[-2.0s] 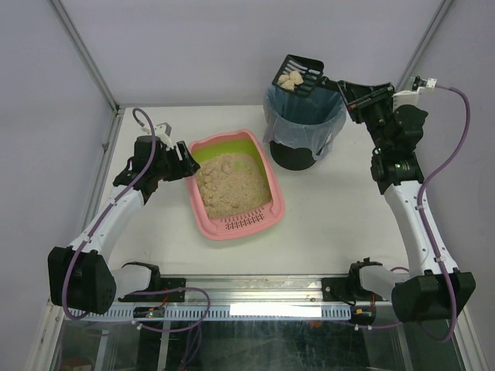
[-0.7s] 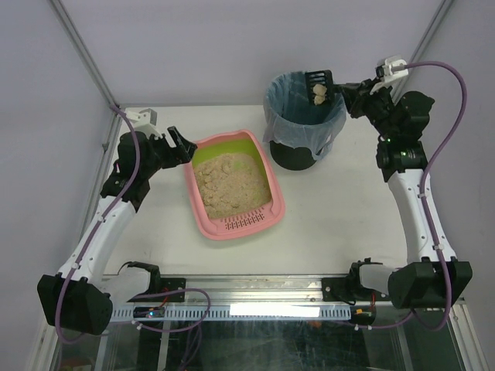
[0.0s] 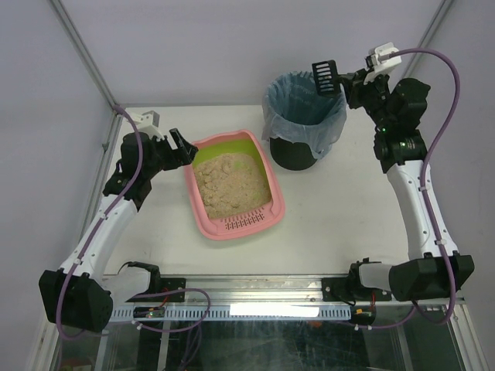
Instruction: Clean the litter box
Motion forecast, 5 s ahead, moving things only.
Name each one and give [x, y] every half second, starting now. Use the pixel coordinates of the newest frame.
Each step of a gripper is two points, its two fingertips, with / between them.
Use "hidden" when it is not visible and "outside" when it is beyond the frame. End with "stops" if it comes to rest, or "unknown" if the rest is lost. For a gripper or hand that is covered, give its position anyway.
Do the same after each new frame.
black slotted litter scoop: [329, 78] [277, 111] [244, 143] [249, 163] [248, 163] [246, 163] [243, 164] [236, 166] [229, 168] [229, 171] [234, 175]
robot's left gripper: [176, 152]/[196, 148] [179, 159]/[194, 155] [179, 163]/[194, 159] [179, 163]/[194, 160] [180, 164]/[194, 160] [180, 164]/[194, 160] [181, 165]/[194, 162] [186, 168]/[193, 166] stops
robot's right gripper: [344, 75]/[347, 74] [310, 83]/[313, 83] [243, 132]/[246, 131] [245, 145]/[247, 144] [247, 145]/[249, 144] [250, 146]/[252, 146] [248, 148]/[251, 148] [243, 150]/[245, 151] [237, 157]/[240, 158] [242, 167]/[244, 168] [251, 174]/[252, 175]

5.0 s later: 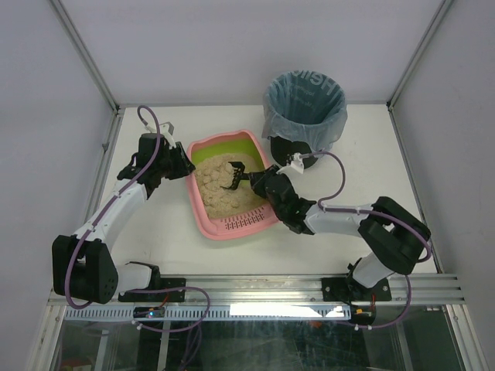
black slotted litter scoop: [234, 175] [242, 171] [247, 168] [245, 164] [238, 157] [234, 152] [230, 151] stops
round beige litter clump: [227, 168] [236, 163] [241, 159] [240, 156] [234, 149] [229, 145] [224, 144] [224, 145] [226, 144] [225, 151] [224, 155]
robot's left gripper: [189, 169]/[194, 167] [188, 169]/[195, 167] [187, 168]/[197, 166] [183, 163]/[197, 160] [183, 162]/[197, 159] [176, 160]/[189, 157] [167, 157]/[182, 153] stops
robot's right gripper: [251, 174]/[253, 175] [262, 173]/[263, 174] [276, 169]/[277, 171] [276, 165]/[276, 167] [270, 155]/[271, 157] [263, 151]/[263, 153] [262, 148]/[262, 150] [259, 151]/[260, 152] stops

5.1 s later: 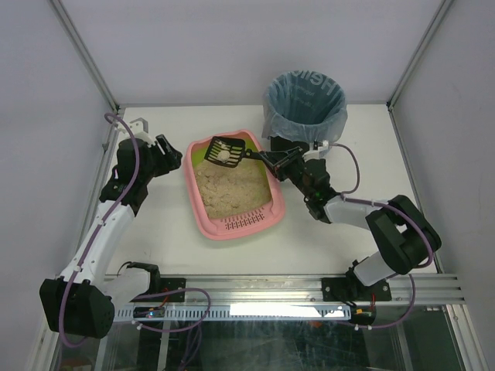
black slotted litter scoop: [229, 152] [232, 152] [230, 155] [234, 154] [234, 154] [232, 154] [230, 154] [233, 157] [231, 160] [235, 145] [272, 102]
round beige litter clump: [224, 155] [227, 155] [224, 158] [226, 158] [226, 160] [223, 158] [221, 156] [220, 161] [227, 157] [230, 141] [266, 100]
robot's right gripper: [259, 153]/[260, 154] [262, 153]/[262, 154] [261, 155]/[262, 156] [264, 154]/[264, 155] [263, 153]/[264, 154] [264, 155]/[265, 157] [261, 152]/[262, 153] [260, 155]/[261, 157] [266, 157]/[267, 158] [269, 146]/[270, 147] [319, 98]/[320, 100]

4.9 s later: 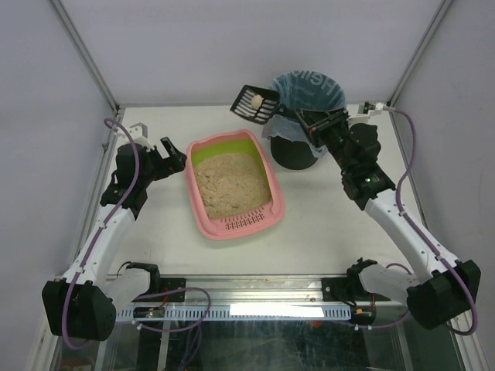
black slotted litter scoop: [260, 106] [304, 93] [318, 86] [322, 81] [316, 73] [288, 113] [261, 154] [248, 173] [247, 175] [246, 177] [237, 177]
round beige litter clump: [257, 101] [292, 96] [302, 97] hidden hidden hidden hidden hidden hidden hidden hidden
robot's left gripper: [160, 164]/[184, 155] [165, 165]/[188, 157] [168, 165]/[191, 159] [171, 166]/[194, 161] [176, 167]/[197, 163] [178, 167]/[197, 163] [178, 167]/[198, 164] [179, 168]/[198, 164] stops
robot's right gripper: [297, 110]/[298, 112] [351, 92]/[352, 94] [337, 81]/[340, 81] [335, 81]/[338, 80] [327, 65]/[330, 65] [254, 118]/[257, 118] [242, 153]/[245, 153] [249, 155]/[251, 155] [250, 158]/[253, 158] [251, 161]/[253, 162] [248, 166]/[250, 168]

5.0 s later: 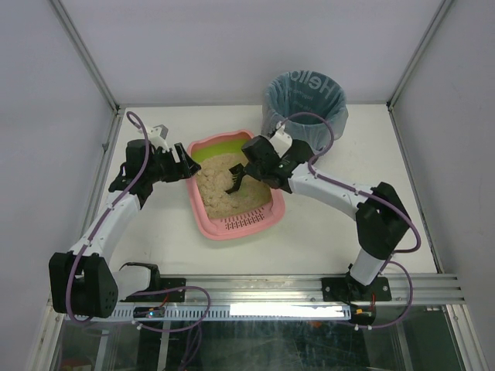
black slotted litter scoop: [236, 177] [232, 178] [232, 181] [238, 181] [241, 174] [245, 173] [250, 168] [248, 164] [241, 163] [243, 159] [241, 159]
robot's left gripper: [183, 169]/[199, 166] [184, 169]/[199, 166] [184, 169]/[199, 166] [181, 168]/[200, 165] [176, 158]/[197, 156] stops
robot's right gripper: [248, 167]/[250, 168] [240, 171]/[242, 172] [249, 178]/[251, 180] [257, 180]/[258, 181] [267, 174]/[268, 175] [272, 175]/[273, 177] [280, 170]/[281, 172] [276, 167]/[276, 168] [273, 164]/[273, 165] stops

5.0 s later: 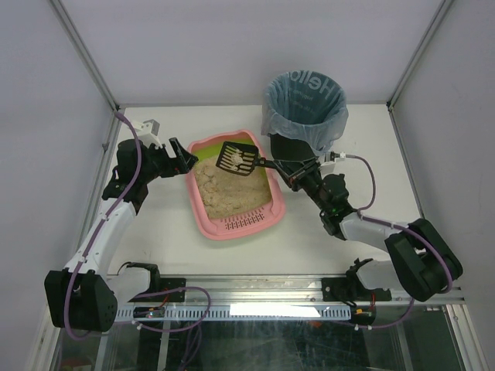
black slotted litter scoop: [241, 159] [241, 161] [236, 165] [238, 164] [237, 163] [238, 150] [261, 120] [313, 88] [311, 97] [310, 100] [314, 78]
beige litter clump: [237, 158] [233, 166] [229, 171] [232, 169] [233, 163] [233, 154] [254, 125] [301, 95] [298, 108] hidden hidden
robot's right gripper: [273, 161]/[273, 163] [272, 162]/[272, 163] [270, 162]/[270, 164] [271, 164]/[271, 166] [273, 160]/[274, 162] [267, 152]/[267, 154] [304, 111]/[304, 113] [348, 91]/[349, 93] [328, 95]/[331, 95] [321, 97]/[323, 96] [331, 77]/[333, 76]

